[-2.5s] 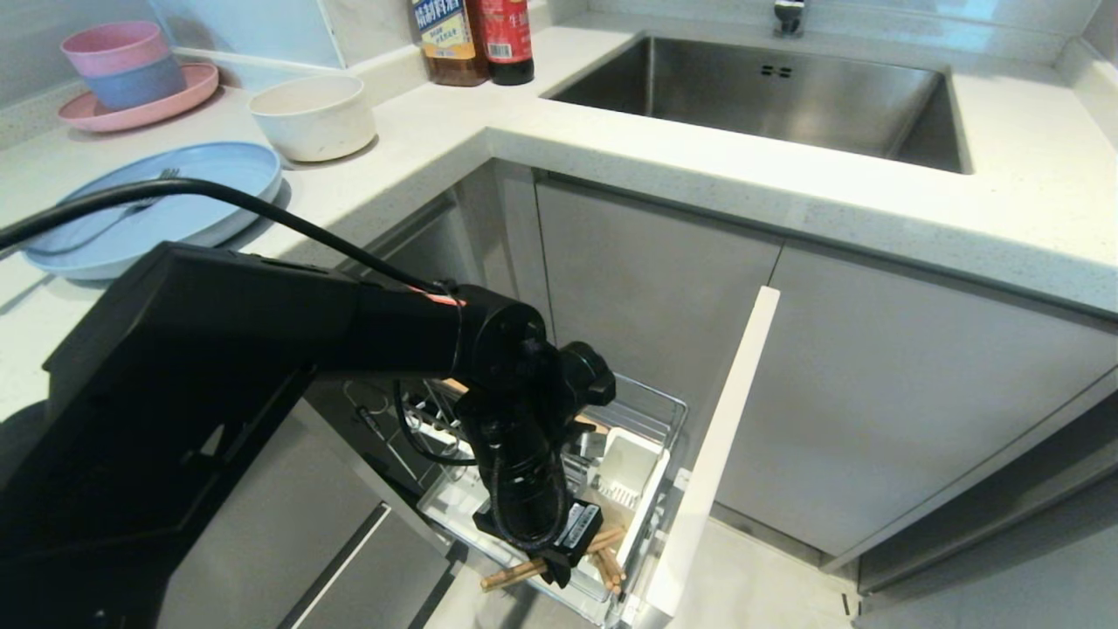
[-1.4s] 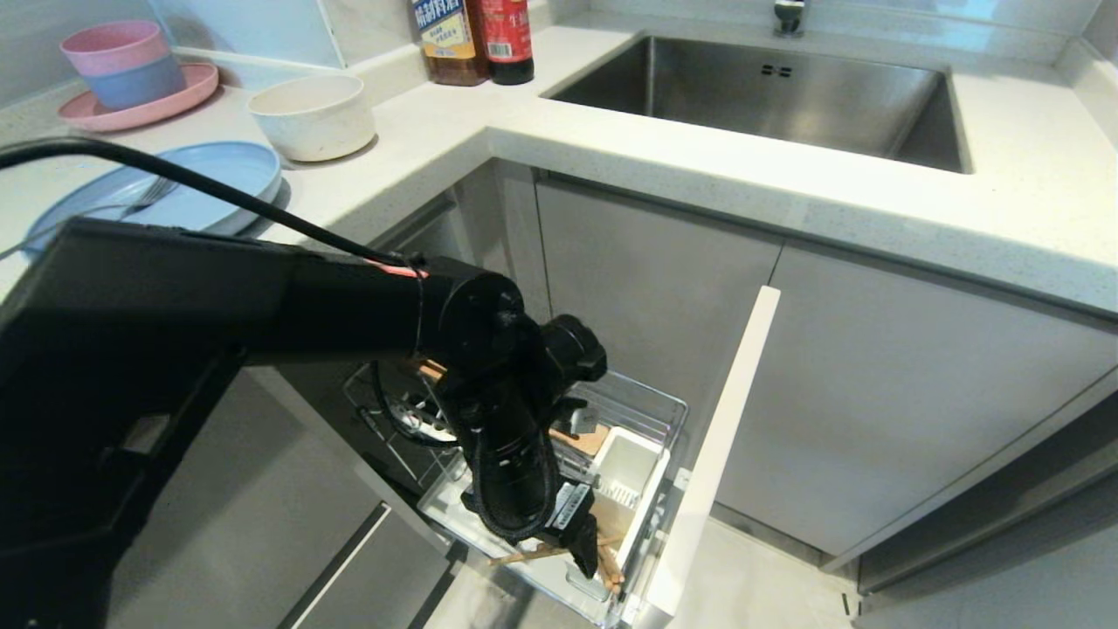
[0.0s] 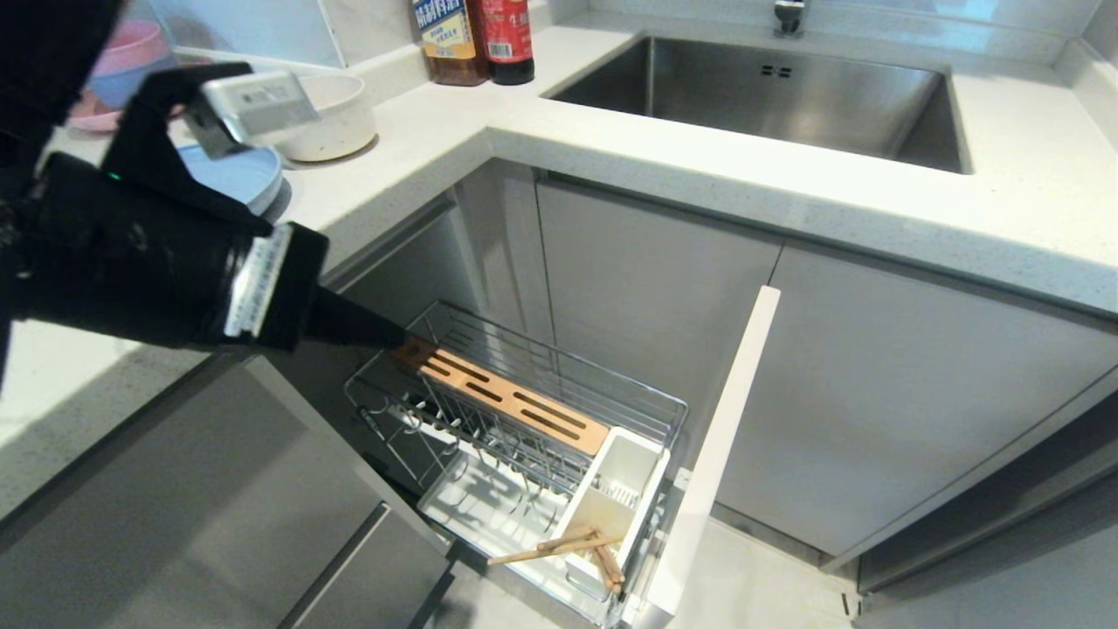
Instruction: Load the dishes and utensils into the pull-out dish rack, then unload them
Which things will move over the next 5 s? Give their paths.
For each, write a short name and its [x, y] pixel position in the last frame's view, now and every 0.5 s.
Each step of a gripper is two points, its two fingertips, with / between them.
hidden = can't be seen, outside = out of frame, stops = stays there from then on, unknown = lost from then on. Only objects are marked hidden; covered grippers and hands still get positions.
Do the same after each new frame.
robot's left gripper: [401, 350]/[403, 350] [197, 134]/[199, 134] outside outside outside outside outside outside/[45, 209] outside/[89, 212] [20, 229]/[113, 216] [39, 234]/[130, 228]

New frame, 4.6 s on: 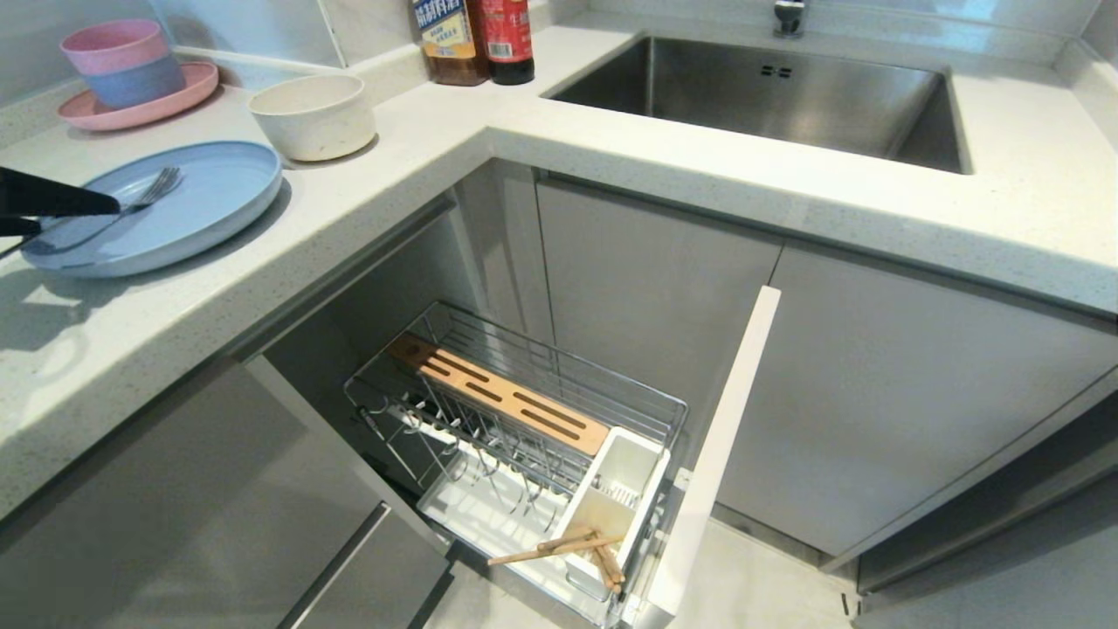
metal fork: [101, 210] [101, 212] [100, 212] [100, 213] [100, 214] [101, 218] [101, 221] [99, 229] [104, 218] [109, 139] [143, 92]
blue plate: [154, 210] [153, 210] [152, 211] [151, 211] [149, 211] [138, 219] [129, 226] stops
robot's left gripper: [26, 230]/[119, 217] [40, 235]/[131, 230] [41, 238]/[136, 234] [53, 241]/[145, 237] [75, 241]/[163, 237] [57, 250]/[158, 249] [65, 251]/[156, 251] [107, 251]/[112, 251] [101, 243]/[106, 243] [39, 110]/[43, 108] [212, 84]/[213, 79]

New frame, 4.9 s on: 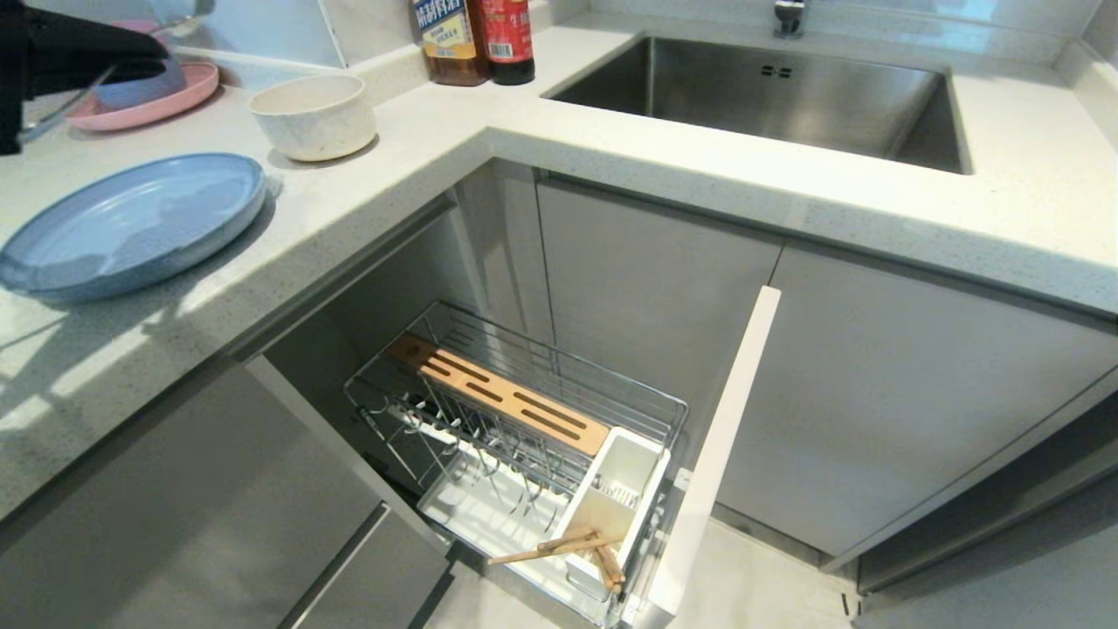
metal fork: [114, 70] [330, 235] [409, 353] [453, 424] [498, 461] [533, 481] [562, 485] [575, 481] [579, 477] stops
robot's left gripper: [175, 70]/[177, 65] [408, 224]/[411, 221] [459, 363]/[463, 361] [467, 461]/[472, 461] [533, 488]/[538, 489] [559, 500]/[563, 501] [585, 507]/[590, 509] [597, 510]/[601, 512] stops

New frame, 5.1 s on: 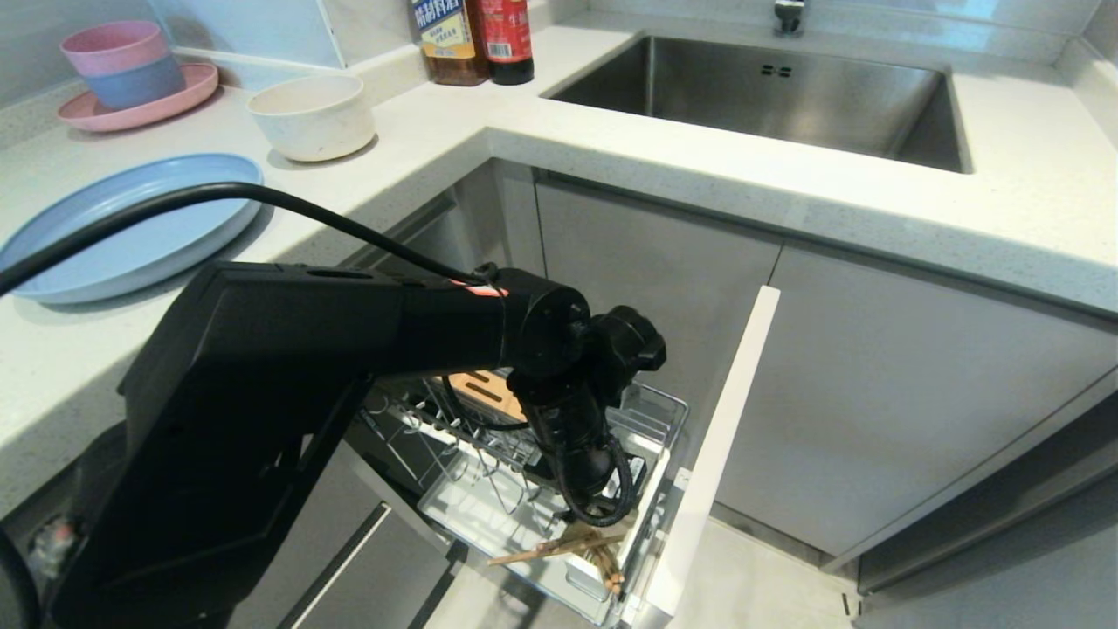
robot's left gripper: [595, 514]/[608, 520] [572, 498]/[629, 523] [546, 454]/[623, 482] [527, 410]/[571, 420] [480, 311]/[482, 311] [364, 124]/[366, 123] [295, 29]/[297, 29] [277, 35]/[325, 27] [283, 62]/[370, 49] [307, 78]/[403, 71] [317, 96]/[414, 90]

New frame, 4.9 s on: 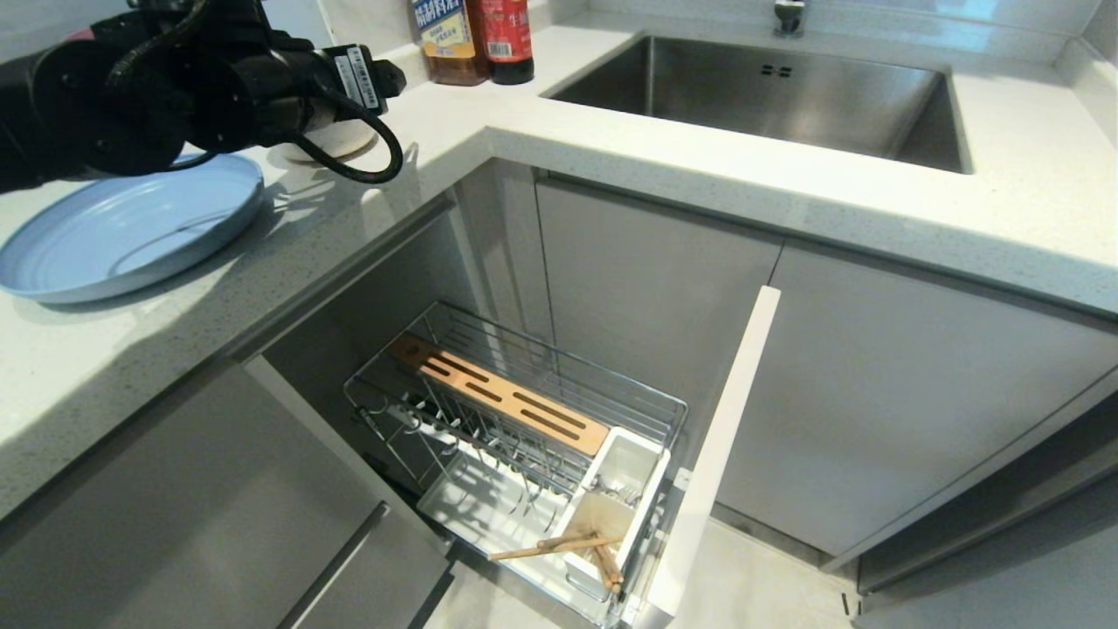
white bowl: [314, 117] [314, 119] [314, 121] [314, 123] [313, 126] [314, 128] [318, 127] [313, 106] [310, 25] [361, 4] [460, 52]
robot's left gripper: [316, 93]/[413, 86] [323, 103]/[420, 99] [324, 105]/[422, 102] [328, 113]/[426, 113] [331, 118]/[428, 119] [347, 117]/[412, 117] [377, 114]/[379, 114] [364, 89]/[367, 89] outside outside outside

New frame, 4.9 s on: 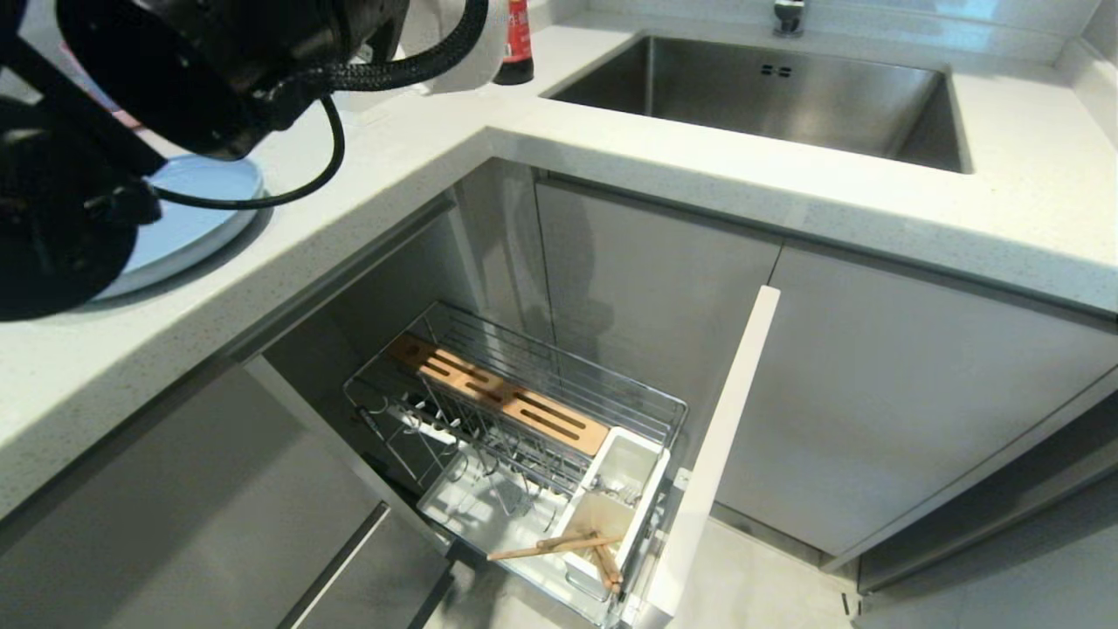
white bowl: [440, 17] [516, 149] [562, 275] [595, 343] [586, 355] [570, 359] [563, 357] [564, 357] [566, 360] [567, 365] [566, 370]
robot's left gripper: outside [505, 63]/[505, 59] [552, 215]/[553, 212] [588, 300]/[589, 298] [574, 306]/[574, 304] [564, 320]/[564, 318] [557, 322]/[557, 320] [556, 325]/[556, 323] [559, 326]/[559, 325] [562, 337]/[562, 335] [562, 340]/[562, 337]

